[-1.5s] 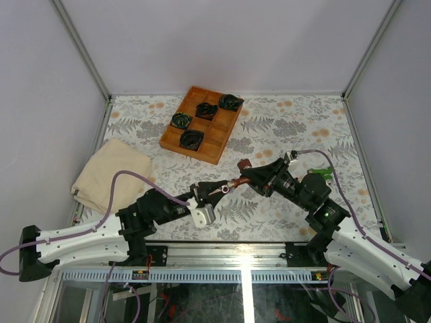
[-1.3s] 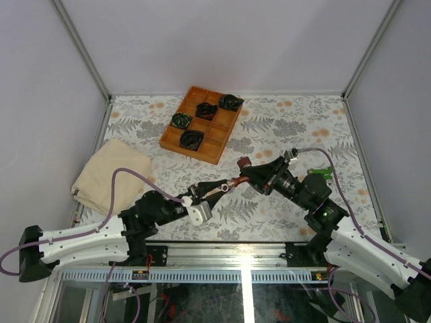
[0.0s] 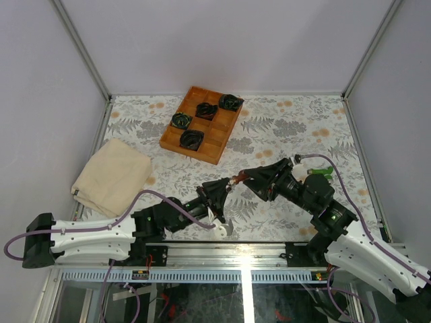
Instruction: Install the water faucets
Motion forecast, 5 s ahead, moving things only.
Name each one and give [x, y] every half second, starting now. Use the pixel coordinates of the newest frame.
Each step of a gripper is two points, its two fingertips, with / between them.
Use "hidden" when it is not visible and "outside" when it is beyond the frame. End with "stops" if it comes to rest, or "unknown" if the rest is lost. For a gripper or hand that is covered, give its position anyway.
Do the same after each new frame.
reddish-brown faucet: [244, 177] [235, 169] [227, 160] [232, 179] [230, 176] [228, 172] [228, 171] [237, 183] [233, 181] [231, 178] [231, 176]
silver metal tee fitting: [229, 186] [216, 176] [203, 167] [204, 181] [203, 179] [201, 177] [201, 176] [208, 182] [208, 186] [205, 184] [206, 182]
robot's left gripper: [231, 182]/[232, 185] [224, 176]/[226, 178] [208, 167]/[210, 170] [211, 183]/[212, 186] [210, 182]/[212, 186] [208, 177]/[210, 180] [206, 176]/[208, 179] [214, 183]/[215, 187] [212, 186]/[213, 189] [212, 189]/[213, 193] [208, 183]/[210, 187]
robot's right gripper: [245, 170]/[244, 181] [249, 167]/[252, 175] [246, 177]/[260, 161] [227, 188]/[234, 171] [223, 181]/[223, 182] [230, 172]/[231, 182] [253, 183]/[267, 163] [237, 194]/[243, 163] [229, 185]/[229, 177] [230, 181]/[233, 185] [251, 180]/[262, 167]

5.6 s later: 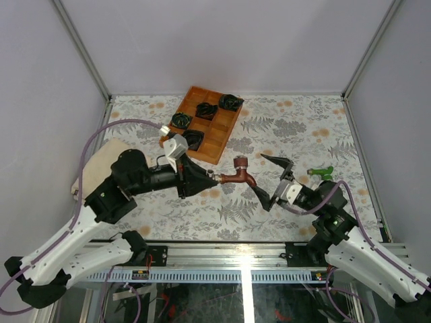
reddish-brown faucet: [239, 174] [242, 180] [235, 183] [230, 183] [230, 181] [232, 172] [233, 167] [235, 166] [232, 168] [226, 168] [221, 166]
silver metal tee fitting: [212, 177] [216, 180] [211, 179] [206, 180] [205, 180] [206, 172] [207, 165] [208, 162] [206, 162] [202, 165] [197, 169]
robot's left gripper: [216, 177]/[217, 180] [221, 181]/[222, 183] [217, 180]/[218, 183] [208, 181]/[209, 185] [208, 183]/[209, 186] [210, 174]/[211, 177] [211, 167]/[211, 169] [211, 161]/[211, 161] [209, 159]/[210, 159] [204, 165]/[205, 166] [200, 172]/[200, 175]
robot's right gripper: [246, 180]/[260, 155] [242, 184]/[252, 158] [237, 187]/[239, 178] [230, 180]/[230, 180] [240, 168]/[237, 174] [257, 176]/[270, 156] [262, 171]/[277, 148] [249, 170]/[258, 146] [230, 168]/[234, 154] [223, 171]/[227, 164] [221, 173]/[221, 174]

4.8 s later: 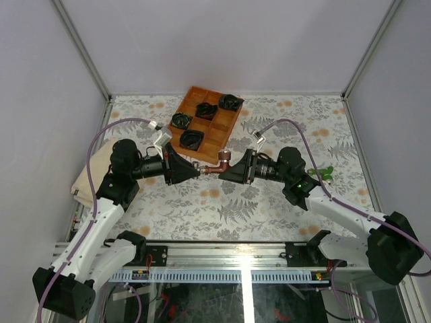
reddish-brown faucet: [220, 165] [223, 168] [224, 168] [226, 177] [228, 184] [230, 190] [233, 192] [233, 191] [234, 190] [235, 188] [233, 186]
silver metal tee fitting: [197, 168] [197, 170] [198, 170] [200, 174] [202, 180] [204, 185] [208, 187] [209, 184] stops
robot's left gripper: [200, 170]/[201, 172] [201, 171]/[202, 173] [202, 170]/[202, 172] [203, 174]/[203, 176] [204, 177]/[204, 179] [204, 185]/[204, 189] [209, 186]/[209, 190] [216, 186]/[216, 191] [217, 184]/[217, 187] [213, 182]/[213, 184] [216, 183]/[216, 184]
robot's right gripper: [219, 175]/[221, 174] [228, 175]/[229, 176] [242, 188]/[250, 168] [228, 190]/[232, 164] [224, 181]/[224, 177] [227, 184]/[226, 187] [231, 185]/[231, 187] [230, 184]/[230, 187] [234, 182]/[232, 187] [249, 184]/[263, 164] [233, 193]/[238, 171]

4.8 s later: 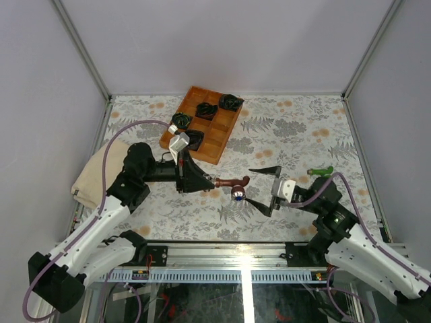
reddish-brown faucet: [234, 186] [229, 187] [225, 177] [249, 161] [256, 157] stops
silver metal tee fitting: [208, 181] [205, 184] [206, 183] [234, 173] [242, 170] stops
white plastic elbow fitting: hidden [319, 188] [319, 188] [319, 188] hidden [319, 188] [297, 196] [274, 204] [253, 210] [249, 206] [245, 202]
robot's left gripper: [215, 182]/[215, 184] [213, 185]/[213, 187] [204, 185]/[205, 190] [210, 181]/[210, 181] [201, 167]/[211, 175] [185, 161]/[199, 161] [187, 165]/[201, 166] [188, 166]/[202, 167] [193, 171]/[206, 171] [194, 173]/[207, 173] [195, 177]/[208, 176]
robot's right gripper: [241, 196]/[248, 170] [224, 194]/[225, 186] [221, 190]/[220, 189] [225, 182]/[226, 182] [263, 158]/[282, 164] [308, 171]/[328, 185] [312, 183]/[329, 194] [292, 186]/[302, 194] [244, 206]/[260, 212] [224, 195]/[244, 193] [240, 190]/[257, 186]

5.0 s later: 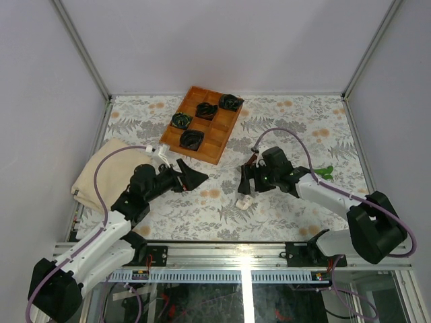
white plastic elbow fitting: [244, 202] [242, 202] [241, 202] hidden [232, 199] [233, 199] [233, 200] [234, 200] [235, 201] hidden hidden
robot's left gripper: [195, 177]/[208, 176] [196, 179]/[209, 177] [196, 179]/[209, 177] [196, 180]/[209, 177] [204, 184]/[215, 180] [222, 193]/[230, 191] [228, 201]/[235, 199] [230, 201]/[236, 199] [232, 201]/[236, 200] [212, 183]/[216, 181] [211, 184]/[215, 183]
robot's right gripper: [239, 191]/[256, 187] [229, 209]/[243, 208] [236, 203]/[253, 198] [234, 205]/[246, 202] [233, 206]/[241, 200] [225, 205]/[229, 194] [225, 203]/[229, 192] [226, 204]/[230, 193] [227, 205]/[231, 193] [278, 155]/[301, 156] [319, 166]/[337, 178]

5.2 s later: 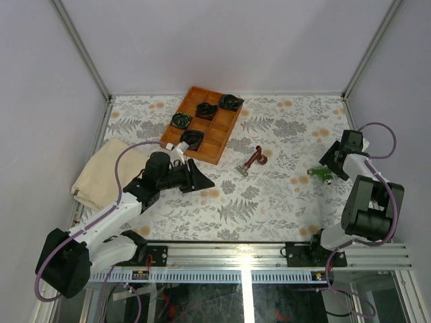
green faucet: [323, 174] [297, 185] [264, 200] [236, 213] [236, 213] [237, 213] [238, 213] [238, 212] [241, 204] [245, 208] [245, 211]
white plastic elbow fitting: hidden hidden [206, 195] [206, 203] hidden [217, 217] [217, 215] [218, 215] stops
robot's left gripper: [210, 185]/[214, 184] [209, 187]/[213, 185] [208, 196]/[212, 194] [210, 209]/[214, 207] [215, 214]/[219, 212] [218, 217]/[222, 213] [220, 215]/[223, 212] [220, 214]/[223, 211] [220, 212]/[224, 208] stops
robot's right gripper: [324, 165]/[338, 176] [313, 180]/[318, 184] [260, 199]/[267, 203] [237, 198]/[252, 201] [238, 204]/[251, 205] [234, 207]/[242, 209] [232, 209]/[237, 211] [231, 208]/[235, 210] [239, 203]/[246, 202] [240, 210]/[249, 207] [239, 211]/[245, 209]

